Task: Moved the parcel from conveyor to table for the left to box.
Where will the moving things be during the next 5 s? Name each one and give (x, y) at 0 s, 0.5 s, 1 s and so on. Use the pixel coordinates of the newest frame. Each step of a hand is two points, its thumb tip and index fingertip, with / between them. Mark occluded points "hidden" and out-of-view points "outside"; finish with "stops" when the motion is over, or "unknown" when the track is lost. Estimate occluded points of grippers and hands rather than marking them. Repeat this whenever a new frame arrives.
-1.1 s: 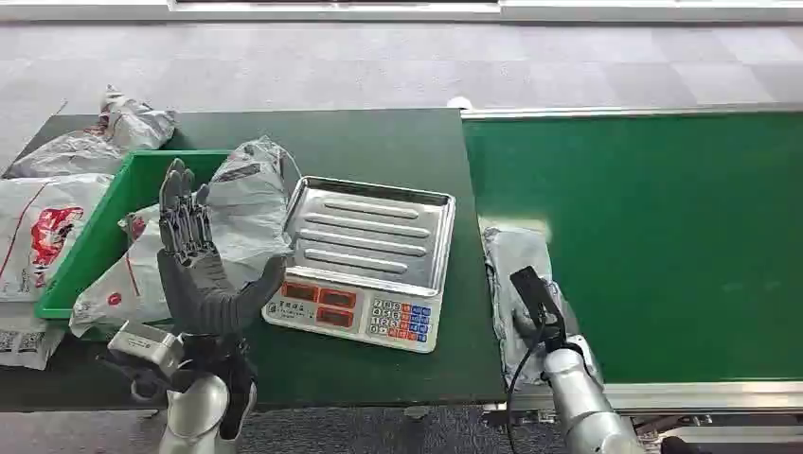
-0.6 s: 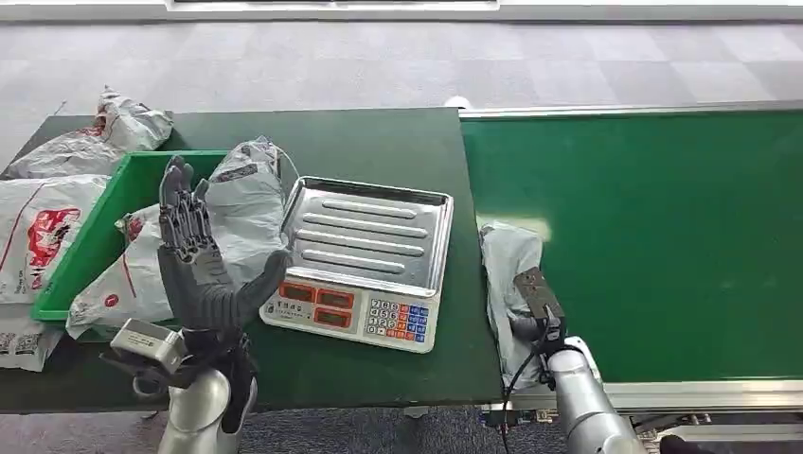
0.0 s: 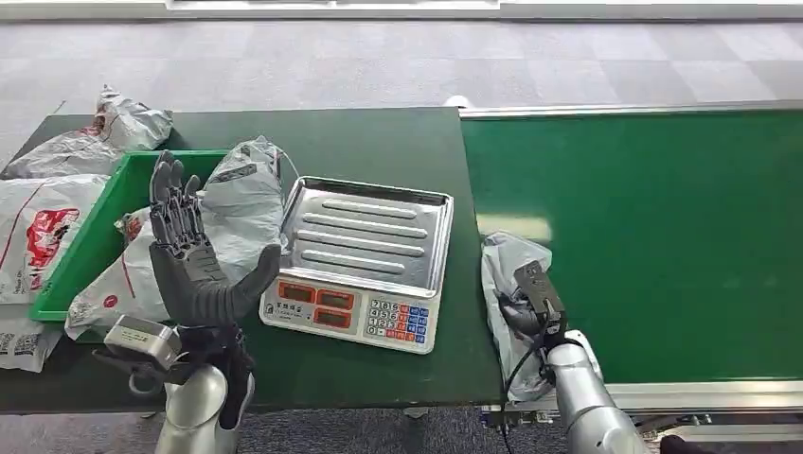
grey plastic mailer parcel: (519, 314) (523, 310) (527, 276) (494, 218) (462, 160) (417, 185) (385, 213) (382, 216) (385, 215) (391, 215) (392, 216)
left robot hand: (274, 247)/(194, 177) (275, 249)/(195, 178) (267, 252)/(187, 183) (280, 252)/(203, 183) (294, 252)/(220, 183) (303, 253)/(233, 183) (307, 252)/(240, 181) (307, 250)/(241, 177) (307, 252)/(242, 179) (310, 252)/(253, 185) (309, 238)/(298, 190)
right robot hand: (501, 300)/(523, 287) (503, 296)/(524, 280) (516, 265)/(527, 242) (487, 214)/(502, 190) (459, 163)/(477, 138) (412, 182)/(418, 158) (379, 210)/(375, 180) (377, 217)/(375, 178) (411, 191)/(440, 141) (487, 143)/(577, 79) (544, 156)/(662, 112)

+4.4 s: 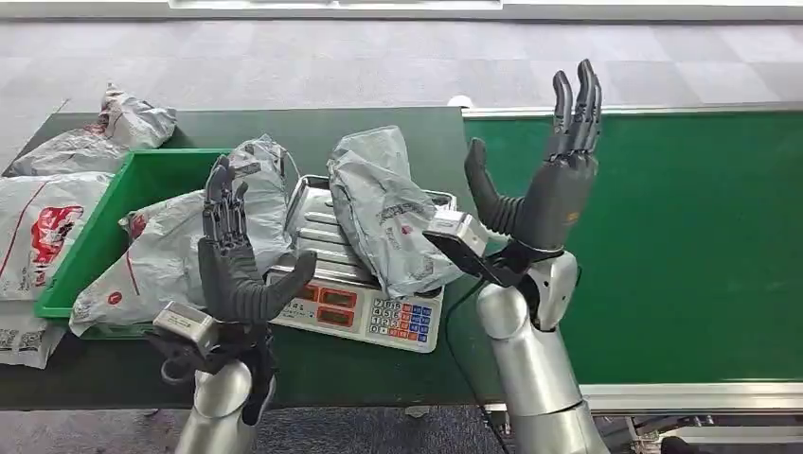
grey plastic mailer parcel: (390, 214) (392, 215) (394, 216) (394, 218) (391, 223) (383, 217) (114, 85) (2, 69) (43, 135) (83, 201) (107, 241)
left robot hand: (310, 255)/(243, 184) (309, 241)/(289, 189) (309, 228)/(335, 194) (310, 217)/(371, 201) (318, 218)/(369, 216) (316, 209)/(365, 208) (105, 108)/(83, 75) outside outside outside (25, 207)/(0, 188)
right robot hand: (476, 140)/(560, 73) (532, 153)/(645, 105) (589, 166)/(730, 138) (633, 175)/(799, 161) (624, 175)/(801, 143) (622, 174)/(801, 138) (634, 176)/(801, 147) (645, 181)/(801, 168) (638, 180)/(793, 162) (630, 180)/(784, 156) (626, 179)/(778, 152)

